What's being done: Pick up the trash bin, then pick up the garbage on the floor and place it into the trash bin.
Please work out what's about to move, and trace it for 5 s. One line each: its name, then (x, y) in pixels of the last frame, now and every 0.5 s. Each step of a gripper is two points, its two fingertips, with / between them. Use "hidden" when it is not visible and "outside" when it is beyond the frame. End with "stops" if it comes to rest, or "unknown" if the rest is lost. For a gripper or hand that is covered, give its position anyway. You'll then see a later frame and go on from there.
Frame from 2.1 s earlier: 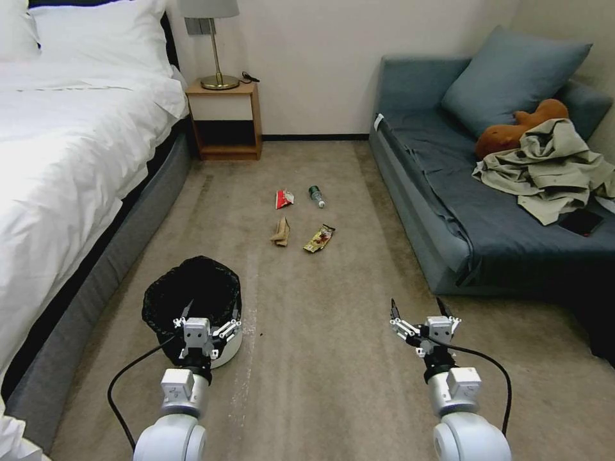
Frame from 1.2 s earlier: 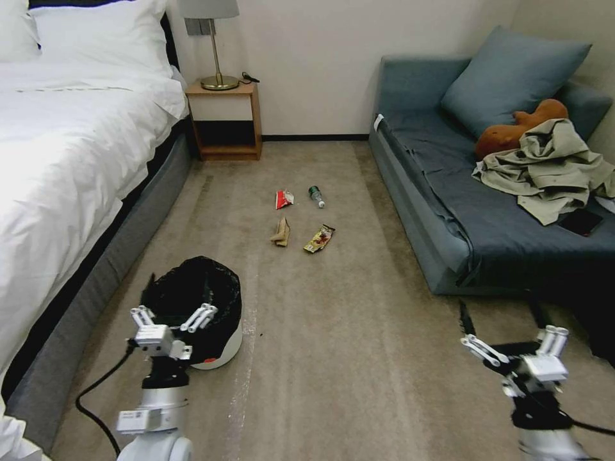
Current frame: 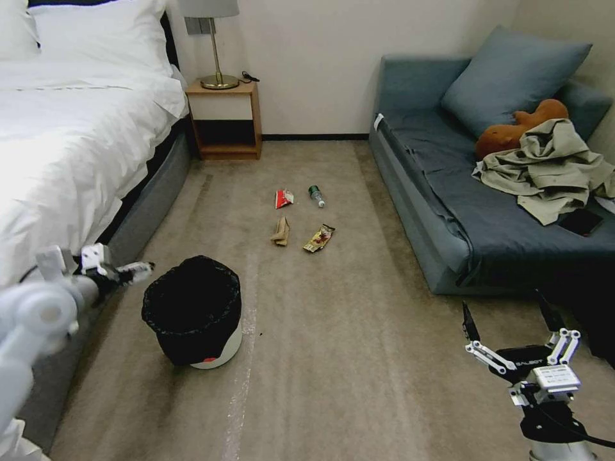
trash bin with black liner: (193, 312) (193, 312) (193, 312) (195, 312) (198, 311) (207, 309) (216, 308) (207, 279) (207, 272) (200, 284) (194, 294)
robot's left gripper: (114, 276)/(155, 266) (84, 274)/(126, 262) (132, 281)/(169, 271) (134, 289)/(171, 279) (159, 293)/(178, 289) (175, 294)/(177, 293) (180, 297)/(181, 297) (165, 268)/(166, 268) (161, 260)/(162, 260) (158, 278)/(159, 278) (152, 286)/(153, 285)
robot's right gripper: (536, 296)/(466, 307) (522, 302)/(457, 313) (526, 309)/(462, 318) (530, 316)/(467, 322) (547, 315)/(483, 316) (547, 312)/(484, 310) (544, 302)/(481, 302) (549, 281)/(483, 282) (552, 284)/(484, 286) (547, 287)/(479, 290) (536, 291)/(471, 295)

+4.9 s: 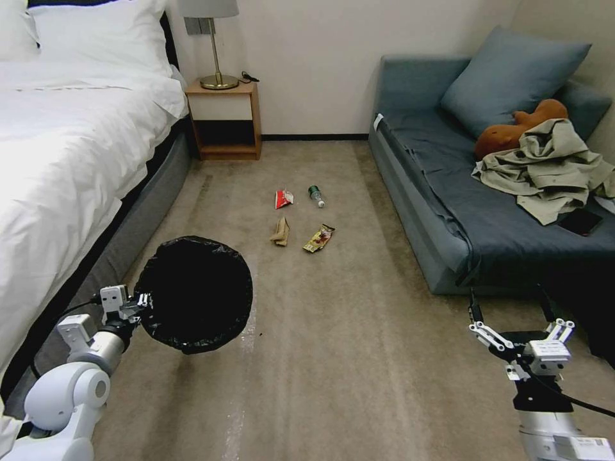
trash bin with black liner: (194, 294) (194, 293) (193, 292) (195, 292) (191, 292) (189, 291) (186, 291) (182, 292) (181, 294) (180, 296) (178, 300)
yellow snack wrapper: (319, 238) (320, 246) (321, 255) (321, 265) (322, 279) (322, 298) (323, 306) (323, 311) (323, 322) (324, 332) (324, 339)
crumpled brown paper bag: (281, 232) (280, 240) (280, 248) (279, 258) (277, 271) (276, 289) (275, 298) (274, 302) (273, 313) (271, 323) (270, 329)
robot's left gripper: (152, 285)/(153, 285) (152, 286)/(153, 286) (150, 284)/(151, 284) (152, 283)/(153, 283) (147, 284)/(148, 284) (147, 284)/(148, 283) (144, 282)/(144, 282) (139, 285)/(140, 285) (140, 286)/(141, 285) (134, 287)/(135, 287) (141, 292)/(142, 291)
robot's right gripper: (538, 290)/(473, 294) (533, 293)/(470, 298) (531, 294)/(468, 299) (529, 296)/(467, 300) (527, 294)/(465, 299) (527, 294)/(464, 300) (520, 294)/(459, 300) (516, 294)/(456, 301) (514, 295)/(454, 304) (504, 292)/(446, 302) (500, 278)/(444, 292)

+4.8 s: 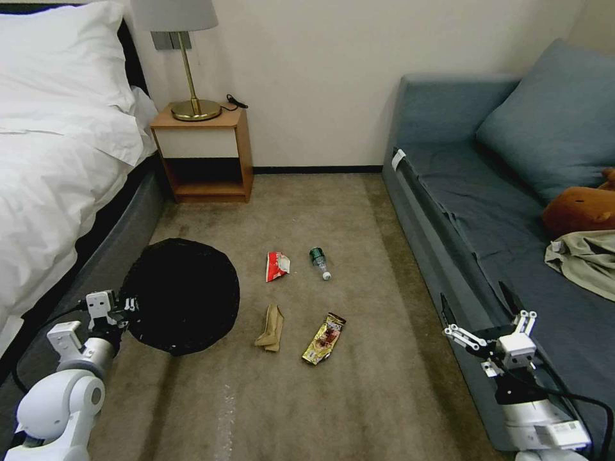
trash bin with black liner: (180, 297) (176, 304) (172, 310) (177, 308) (183, 306) (178, 312) (178, 315) (180, 317) (180, 319) (184, 320) (185, 320)
robot's left gripper: (135, 289)/(136, 289) (145, 297)/(146, 297) (127, 304)/(129, 304) (142, 299)/(143, 299) (137, 293)/(138, 293) (137, 299)/(138, 299) (136, 304)/(137, 304) (137, 305)/(138, 305) (138, 308)/(139, 308) (144, 308)/(145, 308) (143, 309)/(144, 309)
robot's right gripper: (501, 288)/(444, 299) (504, 262)/(450, 277) (433, 256)/(394, 268) (371, 277)/(341, 283) (373, 312)/(344, 311) (327, 339)/(297, 330) (356, 336)/(328, 327) (355, 339)/(327, 331) (344, 342)/(317, 335) (338, 341)/(311, 335) (336, 339)/(314, 335)

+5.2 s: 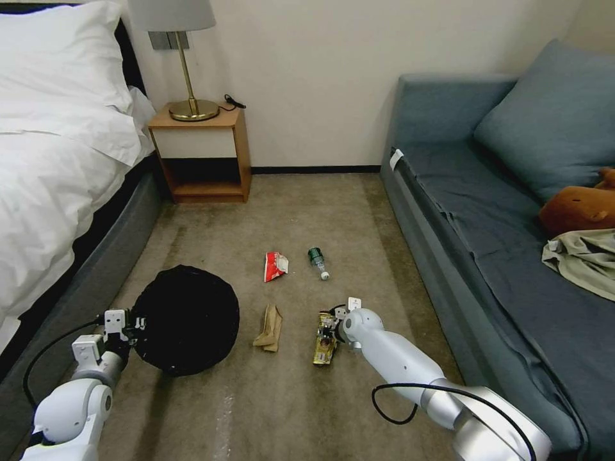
trash bin with black liner: (185, 321) (194, 320) (211, 316) (229, 310) (240, 306) (247, 303) (247, 303) (244, 304) (228, 297) (200, 285) (190, 282)
yellow snack wrapper: (326, 338) (327, 334) (363, 281) (340, 204) (223, 202) (179, 268) (201, 278) (231, 293) (231, 300) (203, 285) (189, 281)
crumpled brown paper bag: (270, 329) (270, 329) (270, 329) (270, 329) (294, 327) stops
robot's left gripper: (145, 309)/(145, 309) (153, 308)/(154, 308) (172, 306)/(173, 306) (194, 305)/(195, 305) (206, 309)/(207, 309) (212, 302)/(212, 302) (211, 304)/(212, 304) (209, 306)/(210, 306) (183, 293)/(184, 293) (156, 283)/(156, 283) (148, 283)/(148, 282)
robot's right gripper: (335, 339)/(320, 337) (331, 334)/(330, 334) (361, 288)/(361, 288) (339, 199)/(339, 199) (241, 197)/(241, 197) (186, 268)/(186, 268) (214, 280)/(214, 280) (236, 274)/(230, 285) (243, 200)/(220, 232) (321, 195)/(292, 217) (310, 263)/(284, 281)

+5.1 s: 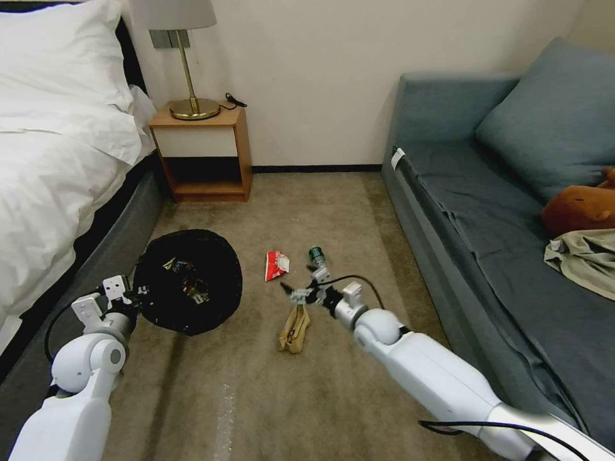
trash bin with black liner: (188, 281) (194, 285) (193, 286) (192, 287) (191, 287) (194, 290) (202, 292) (209, 294) (223, 298) (233, 302) (237, 303)
yellow snack wrapper: (187, 280) (194, 282) (193, 283) (193, 283) (192, 283) (195, 286) (203, 288) (211, 291) (225, 299) (236, 304) (242, 308)
crumpled brown paper bag: (294, 328) (294, 328) (292, 327) (290, 326) (287, 325) (291, 325) (298, 322) (336, 277) (346, 205) (293, 200) (213, 248)
robot's left gripper: (147, 282)/(147, 281) (154, 283)/(154, 283) (154, 280)/(154, 280) (154, 282)/(154, 282) (152, 285)/(153, 285) (152, 288)/(153, 288) (164, 289)/(165, 289) (169, 289)/(169, 289) (190, 297)/(191, 296) (196, 308)/(196, 307) (197, 307)/(197, 307)
robot's right gripper: (308, 277)/(282, 292) (305, 299)/(280, 311) (321, 297)/(297, 305) (315, 310)/(291, 319) (307, 317)/(283, 327) (304, 323)/(291, 328) (301, 321)/(301, 321) (329, 285)/(329, 285) (371, 191)/(371, 191) (263, 176)/(263, 176) (169, 262)/(169, 262)

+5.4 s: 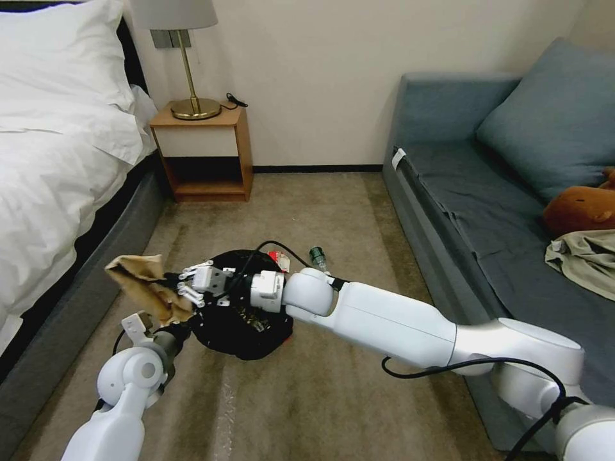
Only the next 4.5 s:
trash bin with black liner: (240, 304) (234, 306) (235, 304) (235, 303) (218, 294) (209, 290) (206, 289) (208, 286) stops
yellow snack wrapper: (247, 310) (243, 312) (241, 308) (239, 303) (221, 296) (210, 291) (207, 287) (210, 284) stops
crumpled brown paper bag: (150, 287) (200, 285) (214, 300) (229, 315) (220, 303) (213, 297) (210, 294) (212, 291) stops
robot's left gripper: (204, 309)/(204, 309) (198, 311)/(198, 311) (200, 308)/(201, 308) (198, 307)/(199, 307) (188, 302)/(188, 301) (162, 296)/(162, 296) (165, 291)/(165, 291) (170, 287)/(170, 287) stops
robot's right gripper: (155, 280)/(155, 280) (205, 280)/(205, 280) (220, 288)/(219, 295) (226, 277)/(221, 307) (257, 209)/(238, 250) (387, 167)/(347, 186) (430, 237)/(386, 247) (429, 249)/(385, 260) (427, 255)/(383, 266) (424, 258)/(380, 269)

